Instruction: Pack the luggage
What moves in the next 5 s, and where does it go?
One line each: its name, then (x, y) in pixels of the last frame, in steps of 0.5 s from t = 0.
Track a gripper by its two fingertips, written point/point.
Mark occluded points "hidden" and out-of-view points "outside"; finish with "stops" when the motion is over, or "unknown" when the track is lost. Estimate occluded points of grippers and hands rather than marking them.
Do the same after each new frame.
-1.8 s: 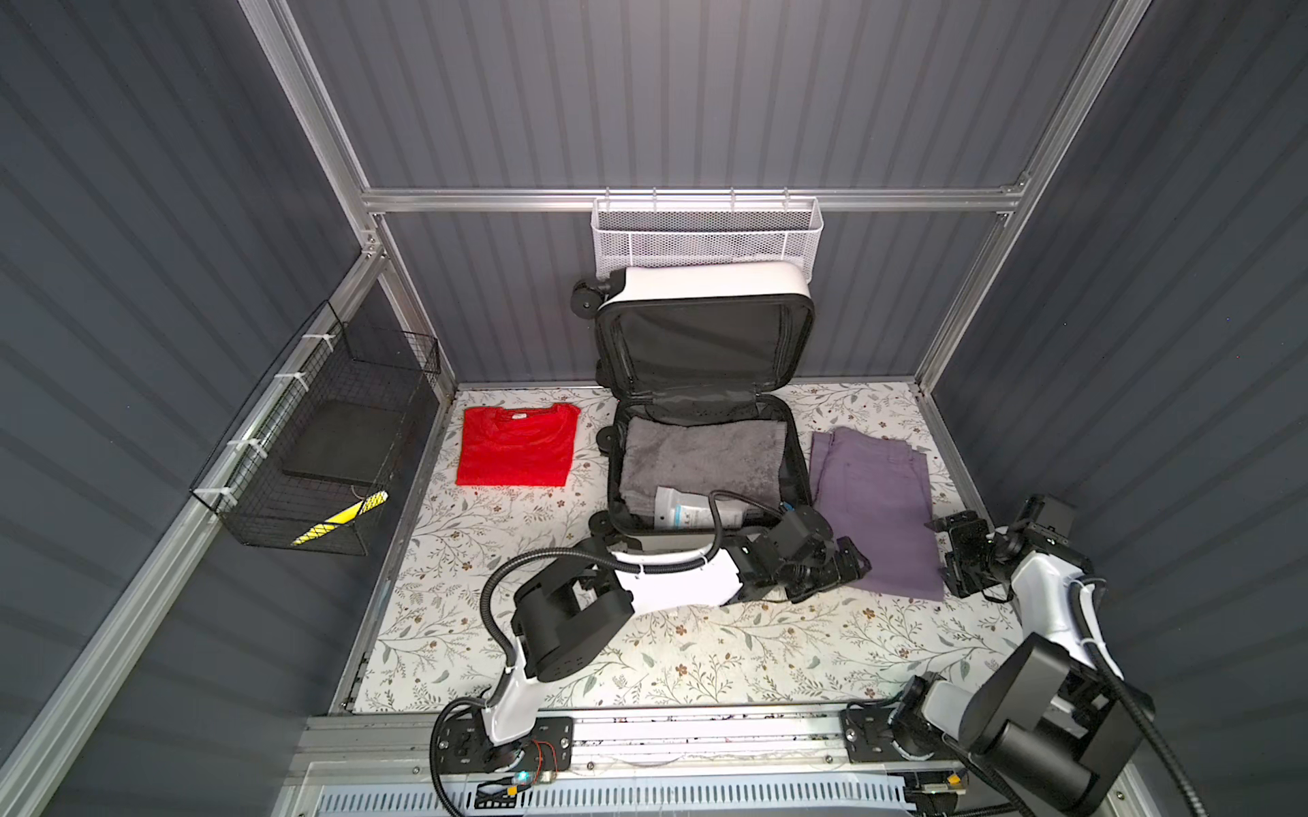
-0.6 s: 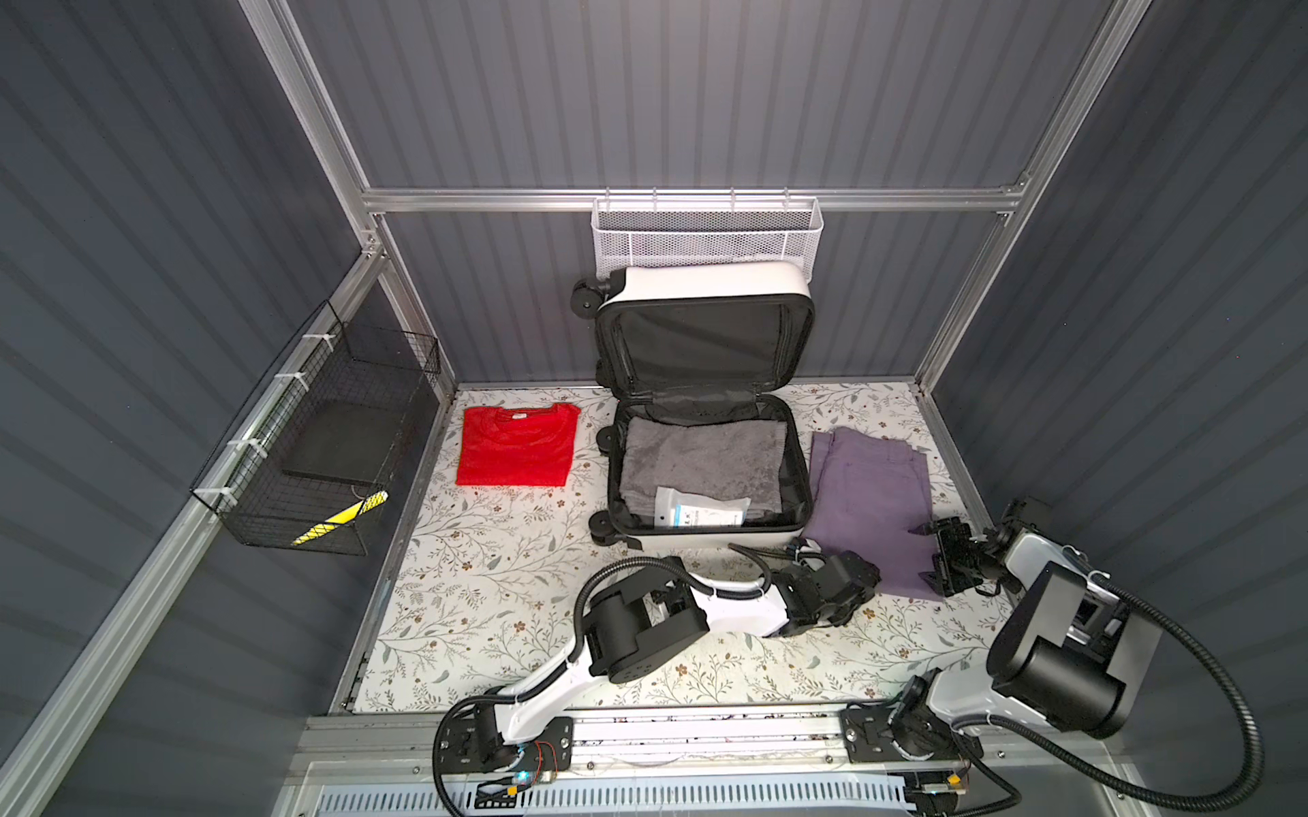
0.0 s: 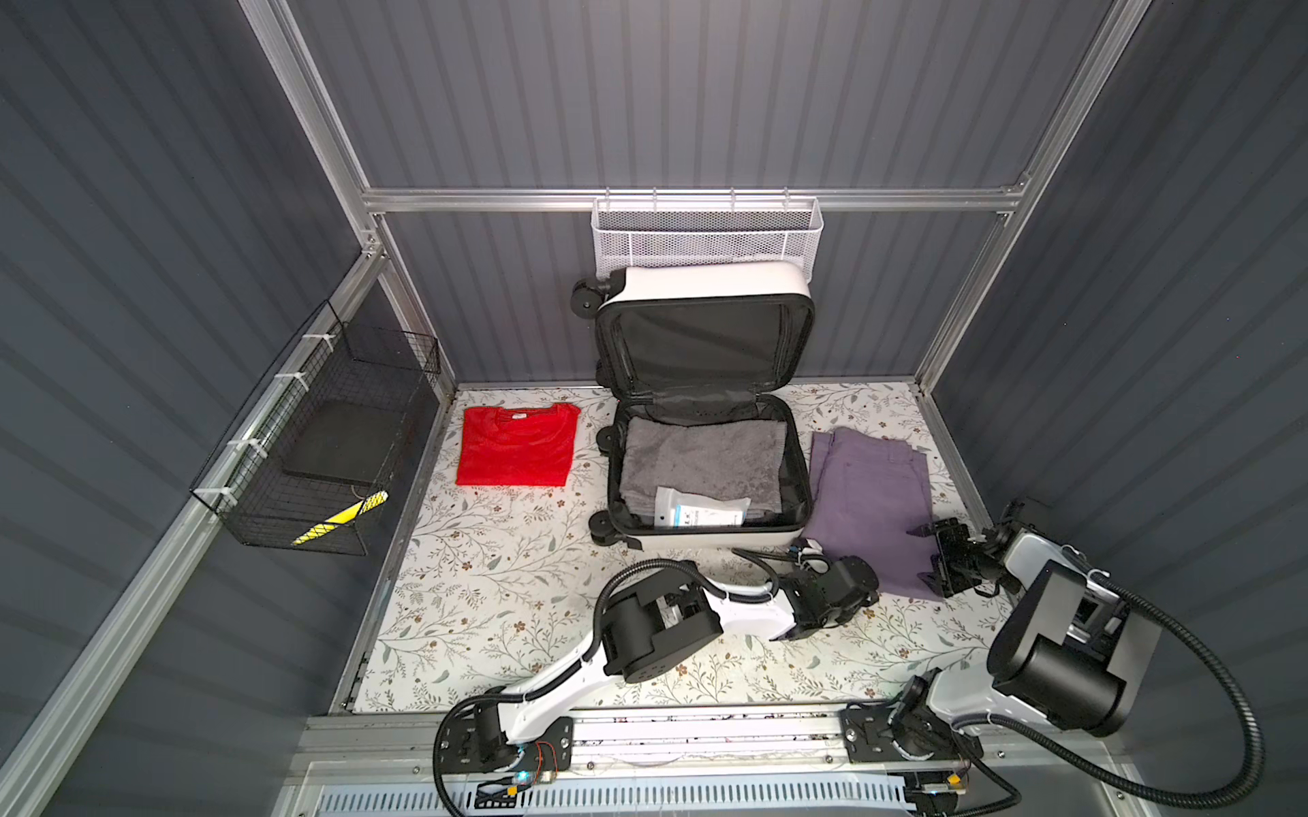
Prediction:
folded purple garment: (875, 511) (875, 500) (881, 499) (886, 497) (886, 504) (863, 540) (852, 545) (846, 547) (845, 546) (840, 533) (831, 503)
robot's left gripper: (863, 581)/(871, 570) (898, 549)/(900, 549) (889, 509)/(891, 508) (915, 496)/(917, 496) (897, 494)/(899, 494) (838, 536)/(839, 537) (812, 543)/(814, 544) (813, 548)/(815, 549) (823, 545)/(824, 545) (825, 545)/(827, 545) (819, 489)/(821, 489)
robot's right gripper: (909, 535)/(920, 577) (915, 527)/(924, 570) (919, 519)/(925, 562) (920, 518)/(925, 561) (921, 513)/(925, 555) (930, 495)/(940, 537) (917, 516)/(933, 557) (899, 521)/(920, 561) (880, 520)/(899, 555) (882, 545)/(884, 548) (903, 505)/(905, 510)

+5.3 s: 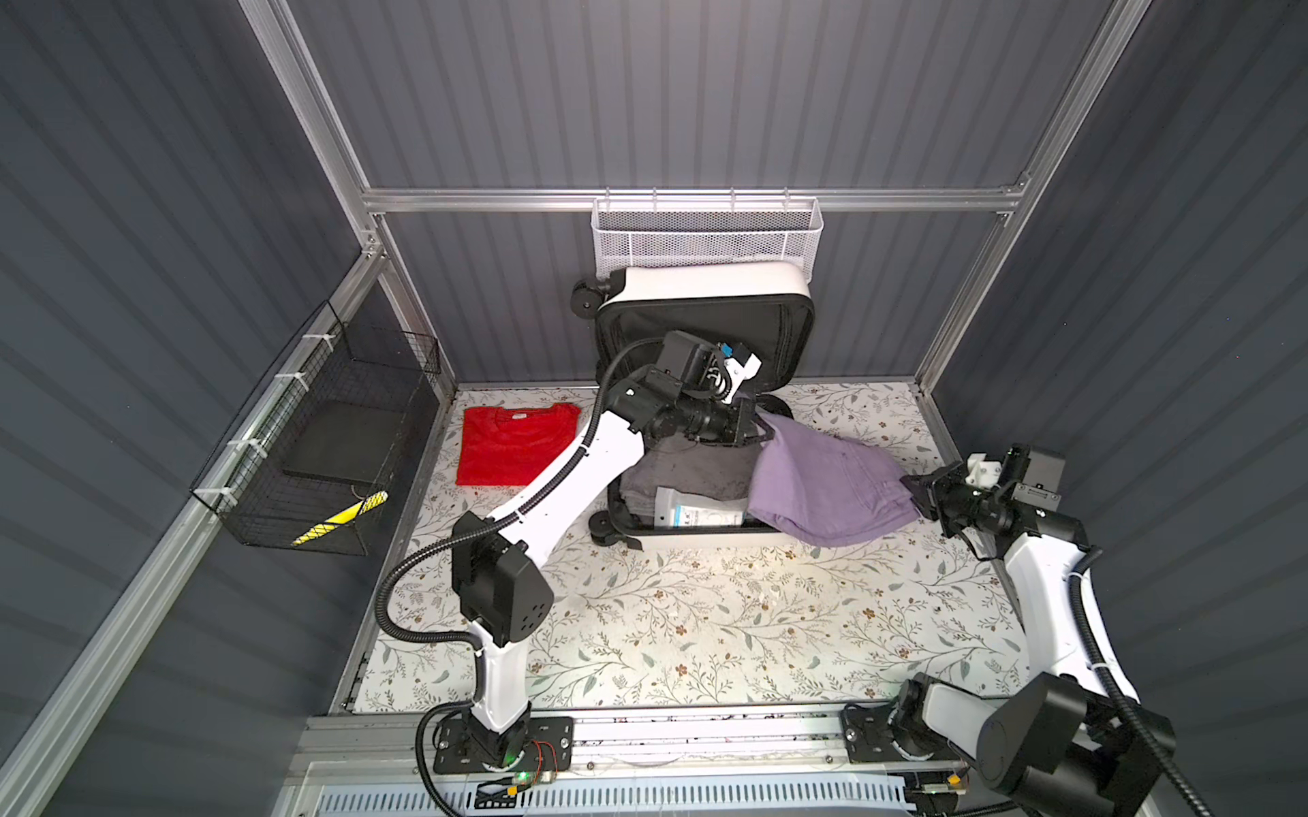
folded purple garment: (826, 484) (770, 466) (715, 455) (710, 461) stops
robot's left gripper: (773, 436)/(774, 436) (692, 398)/(693, 398) (652, 417)/(653, 416) (639, 444)/(640, 444) (616, 442)/(642, 437) (614, 394)/(652, 386) (652, 458)/(687, 449) (651, 432)/(688, 425) (639, 434)/(676, 427) (640, 434)/(677, 427) (653, 478)/(691, 472)
robot's right gripper: (903, 481)/(904, 486) (848, 447)/(849, 451) (794, 448)/(796, 452) (787, 466)/(789, 470) (778, 467)/(786, 478) (791, 418)/(811, 443) (749, 461)/(770, 485) (749, 425)/(771, 450) (748, 423)/(769, 446) (754, 419)/(774, 443) (758, 465)/(779, 489)

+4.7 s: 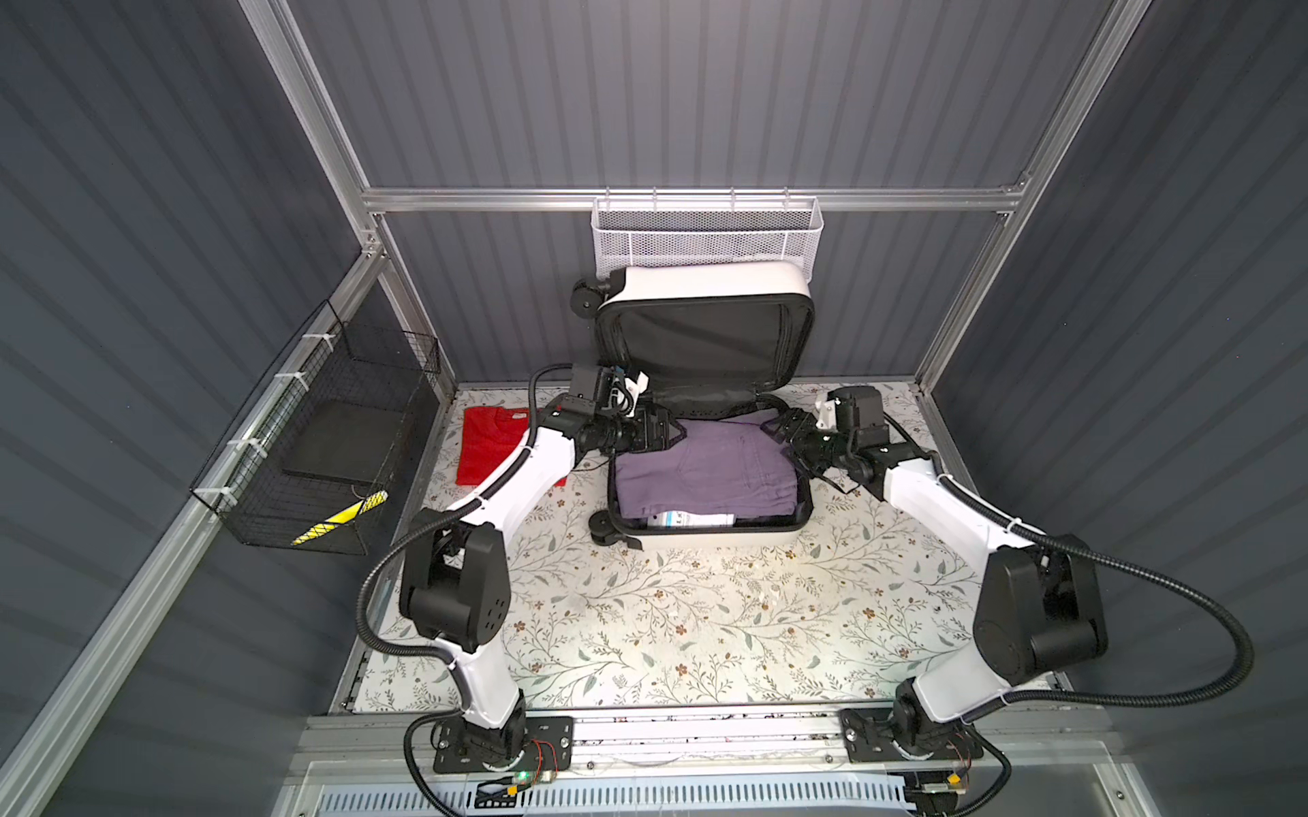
folded purple garment: (707, 470) (707, 467) (707, 466) (707, 466) (707, 466) (710, 466) (716, 467) (733, 474) (748, 479) stops
white hard-shell suitcase: (705, 400) (705, 400) (705, 400) (705, 400) (705, 400) (708, 401) (713, 403) (727, 408) (741, 412) stops
clear toiletry pouch: (699, 511) (699, 511) (699, 511) (699, 511) (699, 511) (702, 512) (708, 515) (724, 523) (738, 529) stops
robot's left gripper: (647, 439)/(685, 433) (650, 503)/(688, 496) (642, 478)/(683, 473) (595, 462)/(640, 452) (598, 463)/(639, 453) (613, 450)/(651, 443) (616, 449)/(653, 442) (638, 472)/(673, 465) (656, 479)/(691, 473) (656, 464)/(692, 458) (590, 437)/(633, 430)
robot's right gripper: (761, 425)/(780, 450) (758, 472)/(778, 497) (766, 450)/(797, 478) (835, 441)/(864, 477) (825, 470)/(851, 507) (797, 494)/(827, 526) (800, 511)/(834, 541) (826, 523)/(858, 558) (843, 535)/(871, 576) (842, 535)/(871, 577) (864, 481)/(893, 521)

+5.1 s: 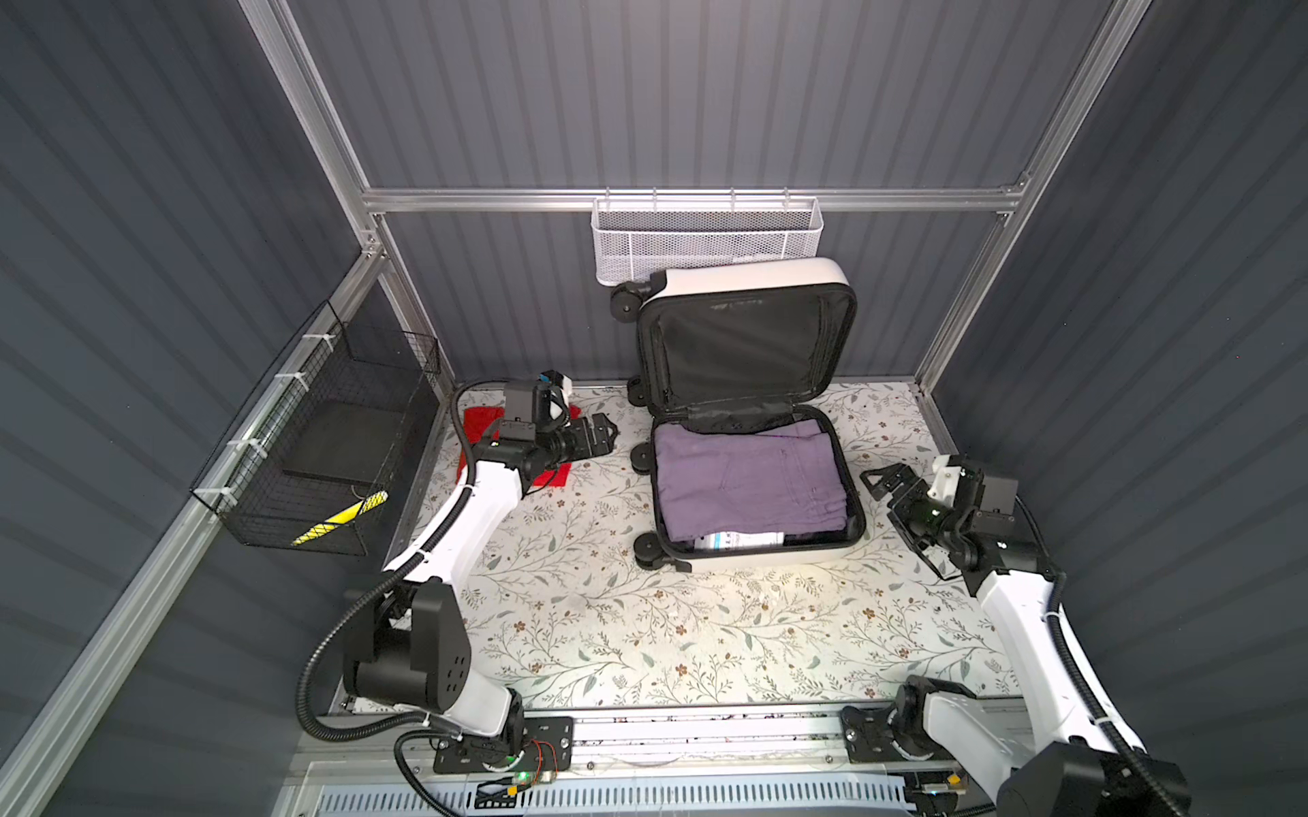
folded red T-shirt: (517, 445) (517, 445) (517, 445) (517, 445) (517, 445) (517, 445) (517, 445) (529, 456) (550, 474) (570, 493) (574, 496)
robot's left gripper: (575, 439)/(619, 431) (540, 460)/(582, 444) (546, 468)/(586, 452) (548, 487)/(589, 472) (558, 497)/(598, 481) (552, 443)/(593, 430) (546, 460)/(587, 449) (552, 474)/(593, 463) (593, 500)/(634, 489) (576, 497)/(619, 479) (504, 509)/(546, 483)
robot's right gripper: (863, 476)/(889, 514) (789, 490)/(819, 515) (764, 495)/(797, 517) (752, 488)/(786, 508) (755, 493)/(795, 513) (752, 487)/(792, 501) (750, 483)/(787, 495) (750, 486)/(785, 498) (749, 488)/(781, 501) (734, 494)/(764, 506) (667, 490)/(702, 497)

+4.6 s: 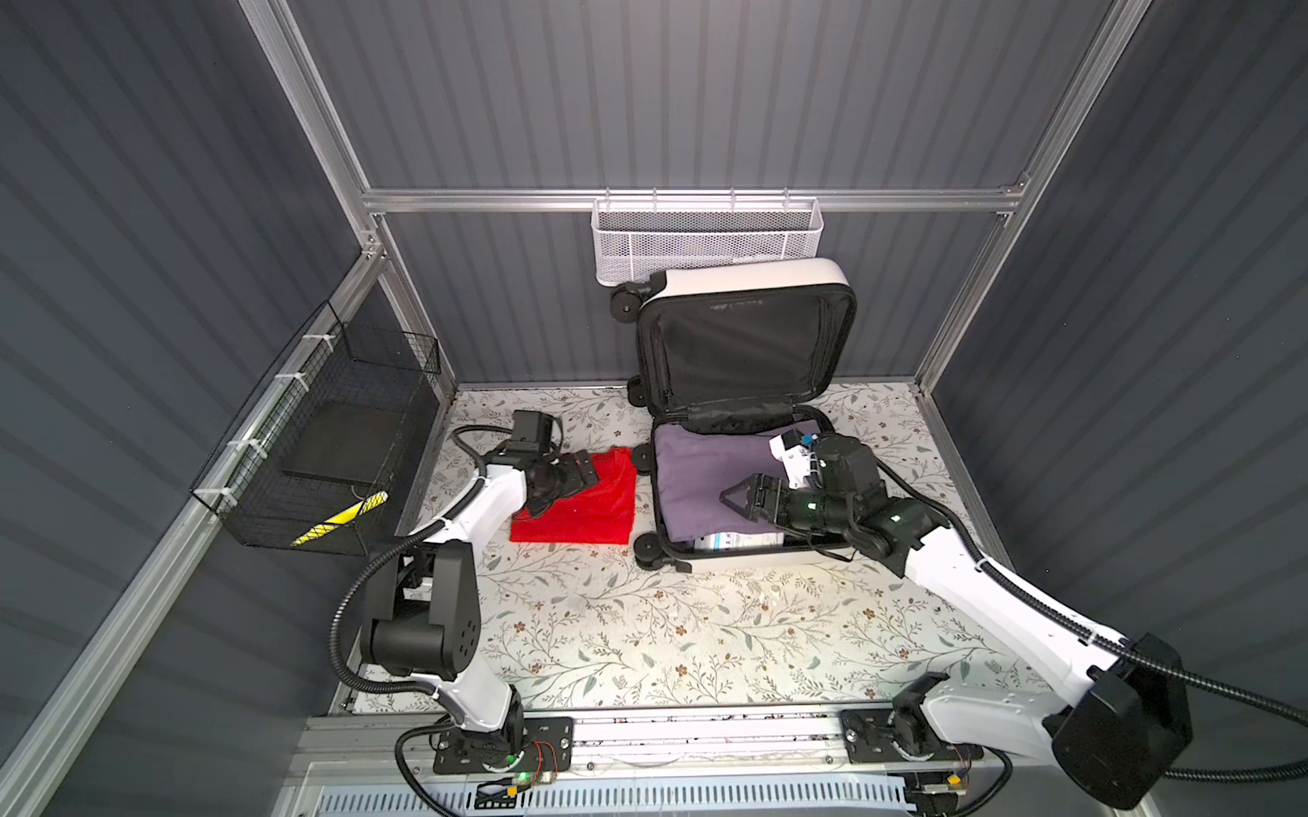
robot's left gripper: (555, 496)/(597, 475) (499, 513)/(540, 486) (502, 521)/(540, 496) (518, 514)/(560, 495) (512, 513)/(555, 495) (515, 518)/(552, 502) (521, 516)/(546, 504) (527, 513)/(531, 510) (513, 522)/(517, 520) stops
robot's right gripper: (722, 496)/(753, 508) (656, 493)/(691, 499) (636, 505)/(668, 508) (637, 506)/(669, 509) (632, 502)/(664, 504) (618, 497)/(650, 498) (607, 504)/(640, 502) (605, 505)/(639, 502) (596, 517)/(629, 513) (591, 526)/(624, 523) (587, 532)/(619, 530)

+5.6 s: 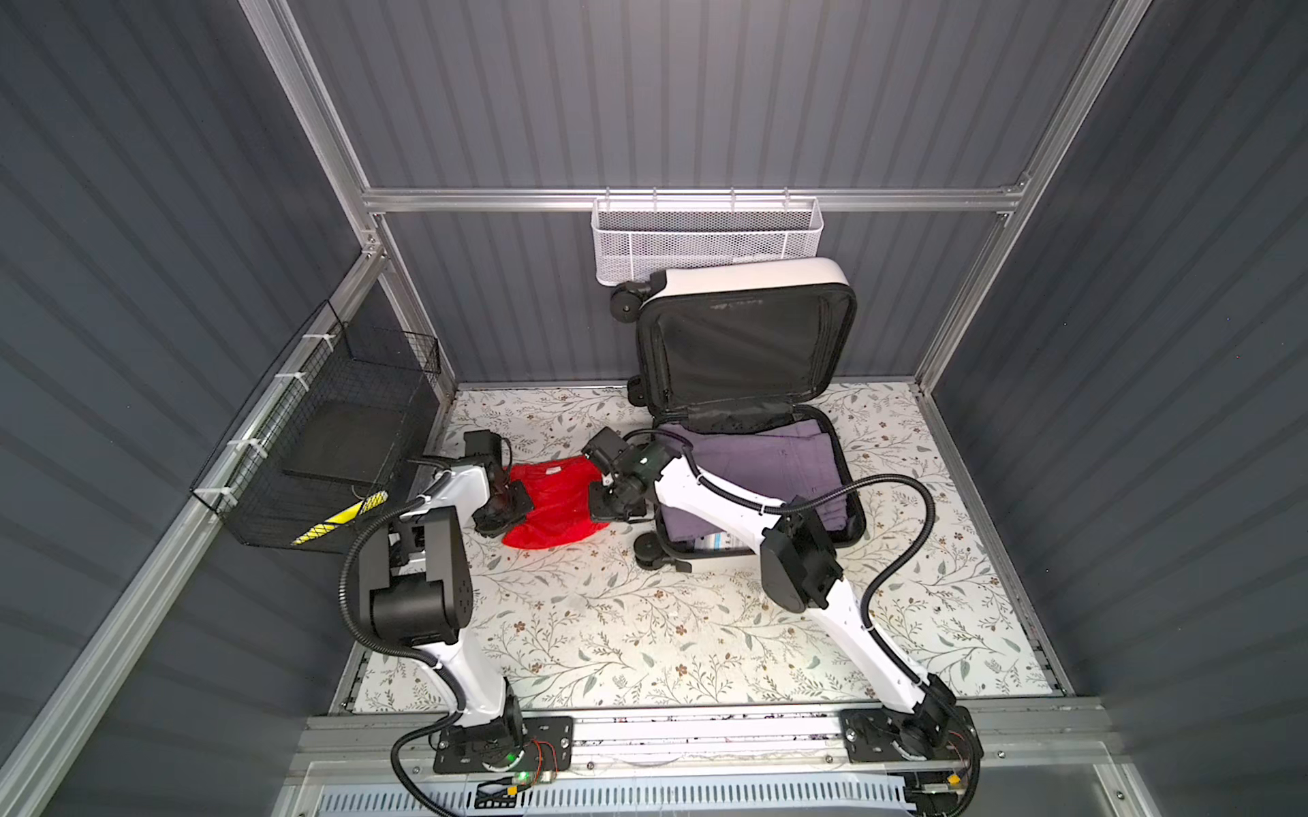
folded red T-shirt: (556, 502) (564, 453) (602, 430) (695, 436) (744, 460) (750, 480) stops
robot's left gripper: (516, 523)/(521, 520) (530, 461)/(534, 458) (562, 432)/(566, 429) (647, 428)/(652, 426) (703, 450)/(708, 448) (698, 491)/(702, 489) (660, 479)/(710, 464) (713, 432)/(761, 423) (713, 479)/(758, 472) (724, 471)/(770, 466) (700, 525)/(745, 520)
robot's right gripper: (596, 516)/(600, 516) (598, 450)/(601, 450) (642, 439)/(645, 439) (730, 449)/(733, 449) (794, 472)/(797, 473) (797, 509)/(800, 510) (798, 501)/(818, 511) (800, 461)/(824, 475) (781, 480)/(800, 498) (787, 481)/(806, 496) (778, 513)/(798, 529)

